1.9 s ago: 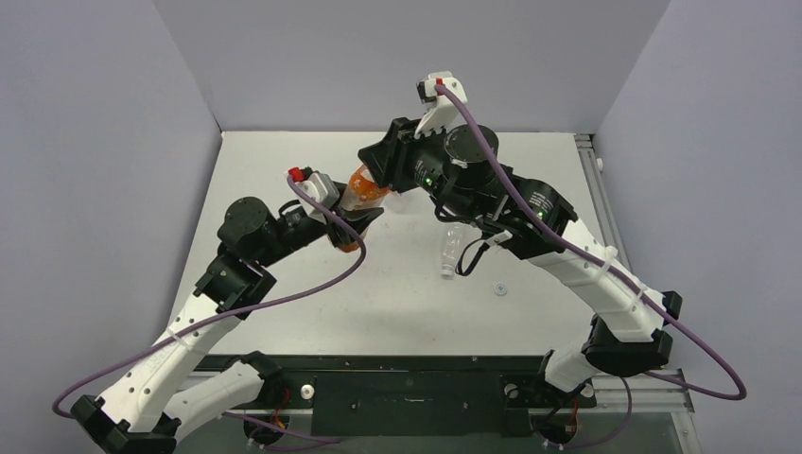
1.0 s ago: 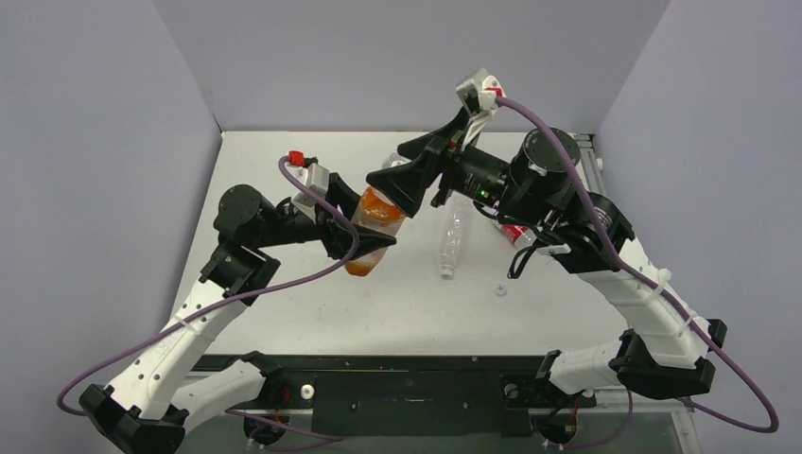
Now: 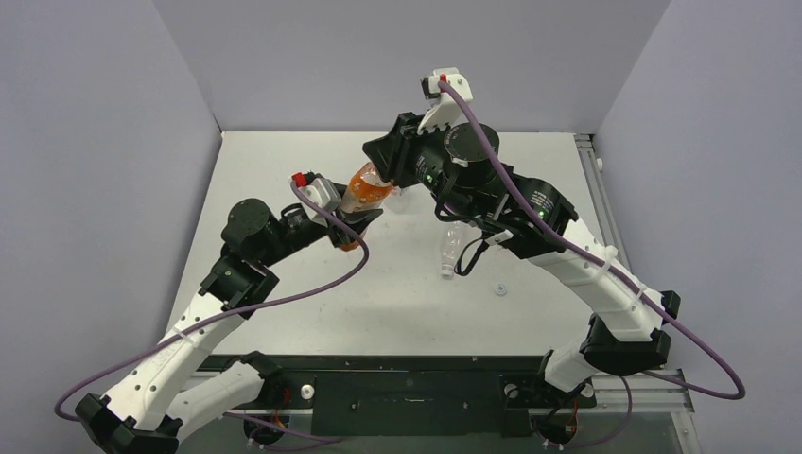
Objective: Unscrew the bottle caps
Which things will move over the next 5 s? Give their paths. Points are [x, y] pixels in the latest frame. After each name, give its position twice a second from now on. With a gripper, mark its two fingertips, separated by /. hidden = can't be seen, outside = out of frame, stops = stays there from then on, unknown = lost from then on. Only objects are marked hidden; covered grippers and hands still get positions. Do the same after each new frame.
orange drink bottle: [362, 202] [369, 220] [370, 228] [354, 198] [355, 196] [355, 197] [362, 214] [364, 234] [361, 225] [360, 209] [360, 209]
robot's left gripper: [372, 192]/[382, 207] [383, 207]/[389, 223] [388, 219]/[390, 237] [366, 185]/[375, 200] [363, 183]/[373, 197] [363, 184]/[374, 198] [370, 194]/[379, 208] [386, 228]/[386, 245] [379, 205]/[385, 220] [372, 196]/[380, 211] [373, 197]/[381, 211]
robot's right gripper: [368, 146]/[380, 143] [363, 154]/[375, 147] [360, 181]/[384, 149] [357, 138]/[403, 124] [359, 141]/[384, 135] [344, 144]/[362, 140] [353, 150]/[367, 145] [346, 184]/[349, 170] [354, 151]/[394, 127] [350, 147]/[378, 137] [357, 141]/[372, 136]

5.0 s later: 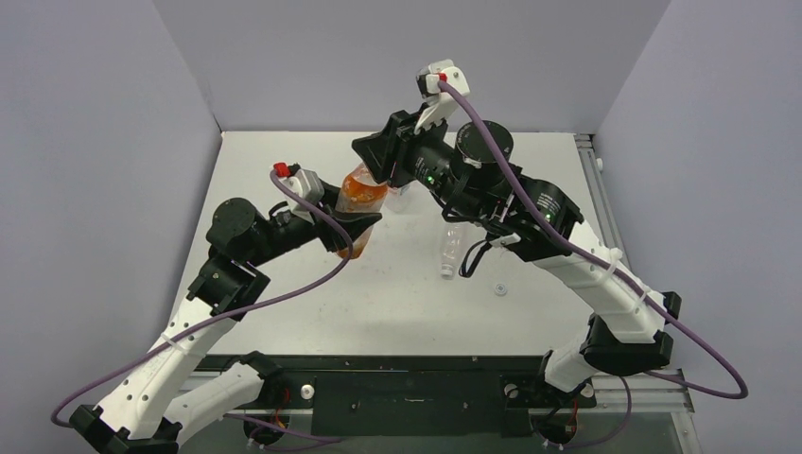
orange drink bottle: [360, 209] [364, 231] [362, 220] [360, 210] [361, 211] [370, 245] [372, 220] [365, 205] [368, 215] [377, 238] [357, 229]
robot's left gripper: [373, 198]/[381, 212] [385, 233]/[385, 250] [386, 221]/[388, 239] [375, 195]/[382, 211] [377, 199]/[384, 215] [392, 240]/[390, 257] [389, 211]/[393, 228] [378, 191]/[386, 206] [381, 200]/[388, 215] [393, 245]/[393, 261] [365, 219]/[372, 231]
robot's right gripper: [357, 141]/[371, 136] [359, 183]/[361, 168] [370, 164]/[399, 131] [355, 153]/[385, 139] [360, 152]/[374, 145] [367, 192]/[368, 176] [372, 160]/[403, 129] [352, 146]/[377, 133] [360, 155]/[372, 147] [405, 164]/[410, 150] [464, 209]/[476, 209]

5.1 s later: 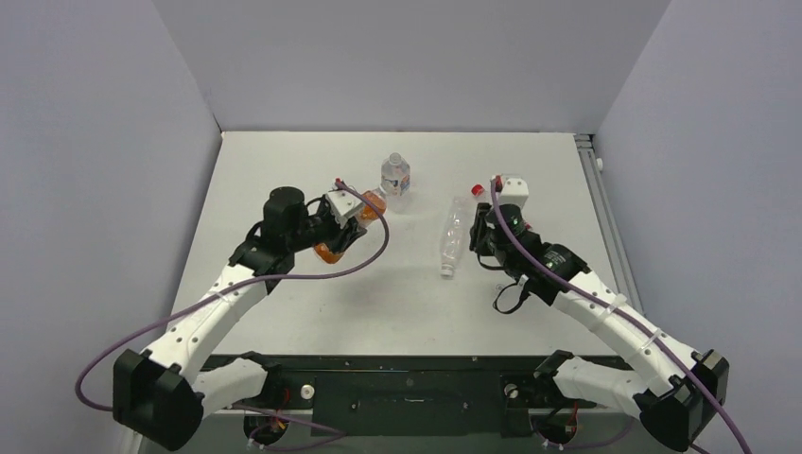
orange drink bottle: [351, 226] [345, 238] [342, 245] [344, 249] [348, 258] [354, 275] [355, 284] [356, 255] [362, 218] [371, 218] [373, 222]
robot's left gripper: [358, 218]/[366, 229] [345, 226]/[351, 236] [339, 236]/[343, 247] [338, 227]/[350, 254] [345, 216]/[358, 244] [349, 243]/[355, 272] [349, 264]/[350, 289] [346, 280]/[347, 285] [361, 214]/[363, 220] [370, 227]/[373, 235] [341, 217]/[360, 252]
robot's right gripper: [472, 230]/[484, 230] [472, 261]/[483, 262] [472, 269]/[482, 272] [466, 267]/[488, 273] [450, 238]/[475, 243] [431, 231]/[457, 235] [427, 229]/[452, 234] [418, 227]/[444, 235] [390, 182]/[420, 189] [380, 174]/[398, 177] [371, 174]/[384, 172]

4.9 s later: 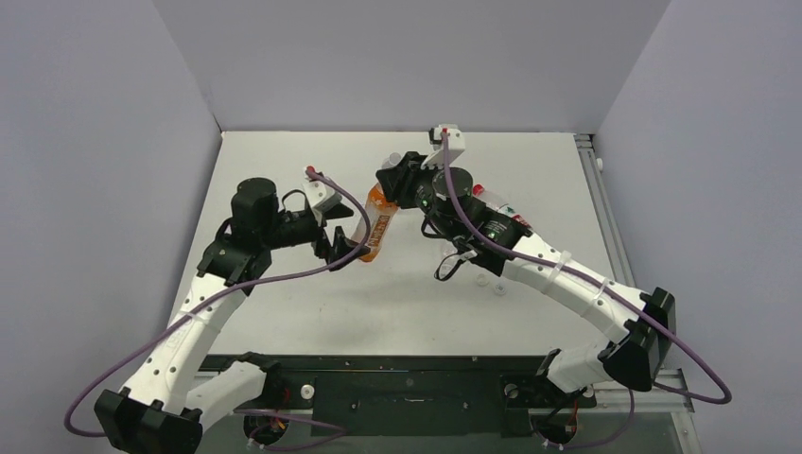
orange drink bottle: [377, 221] [361, 224] [360, 214] [358, 211] [358, 213] [357, 211] [349, 178] [349, 181] [348, 187] [336, 196] [320, 195]
robot's left gripper: [353, 213]/[370, 248] [311, 233]/[337, 268] [304, 237]/[332, 270] [304, 237]/[332, 270] [305, 237]/[333, 270] [308, 237]/[334, 271] [306, 231]/[335, 261] [317, 184]/[350, 192] [331, 166]/[362, 168] [335, 192]/[353, 192] [320, 199]/[333, 199]
robot's right gripper: [380, 174]/[392, 173] [340, 187]/[352, 182] [337, 182]/[348, 177] [342, 181]/[359, 175] [335, 187]/[367, 177] [336, 184]/[370, 174] [342, 187]/[376, 177] [400, 165]/[440, 163] [433, 178]/[472, 181] [433, 175]/[471, 177] [403, 159]/[441, 158]

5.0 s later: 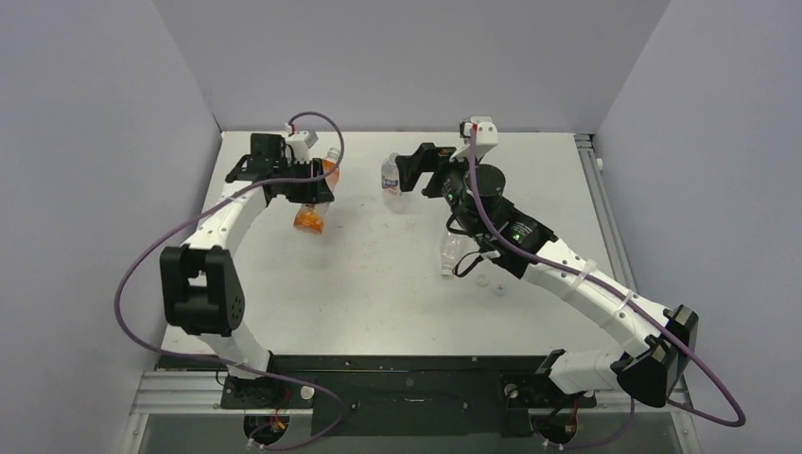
orange drink bottle: [318, 194] [321, 216] [325, 211] [330, 213] [346, 215] [361, 218] stops
robot's left gripper: [320, 198]/[333, 199] [329, 213]/[337, 223] [335, 206]/[342, 218] [332, 204]/[348, 232] [290, 208]/[321, 224] [250, 183]/[285, 183] [256, 183]/[289, 182] stops
robot's right gripper: [398, 158]/[436, 157] [343, 163]/[377, 155] [339, 164]/[361, 163] [342, 167]/[352, 166] [337, 184]/[349, 179] [345, 189]/[356, 184] [350, 189]/[362, 185] [348, 192]/[364, 187] [346, 197]/[370, 189] [343, 193]/[375, 183] [366, 196]/[404, 189]

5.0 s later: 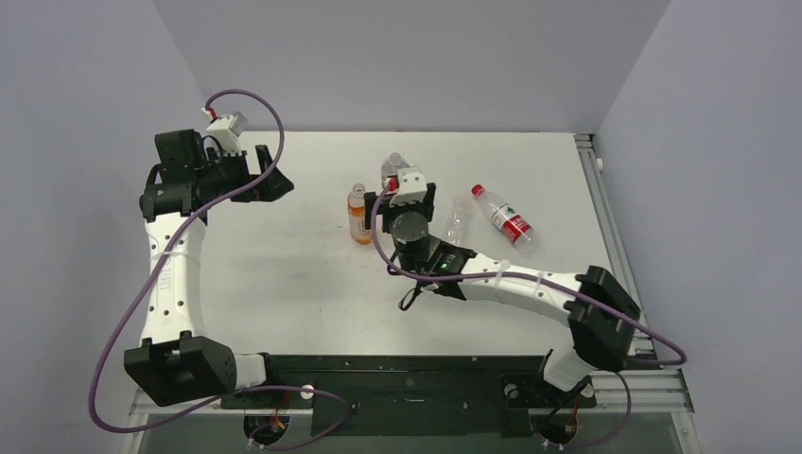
clear unlabelled plastic bottle: [454, 237] [454, 237] [454, 237] [444, 209] [418, 140] [346, 188] [325, 207] [324, 209] [329, 220] [332, 226] [332, 228]
robot's left gripper: [260, 184]/[292, 185] [269, 175]/[298, 181] [268, 164]/[297, 174] [277, 155]/[305, 175] [276, 146]/[307, 198] [330, 184]/[335, 214] [348, 197]/[346, 213] [335, 186]/[340, 205] [342, 202]/[354, 220] [347, 210]/[357, 228] [349, 214]/[359, 231]
robot's right gripper: [372, 196]/[410, 190] [434, 230]/[469, 233] [432, 254]/[462, 256] [438, 238]/[457, 241] [404, 174]/[423, 173] [346, 239]/[360, 231] [336, 250]/[349, 242] [346, 201]/[377, 184] [345, 174]/[383, 155] [327, 169]/[353, 160] [320, 168]/[348, 157]

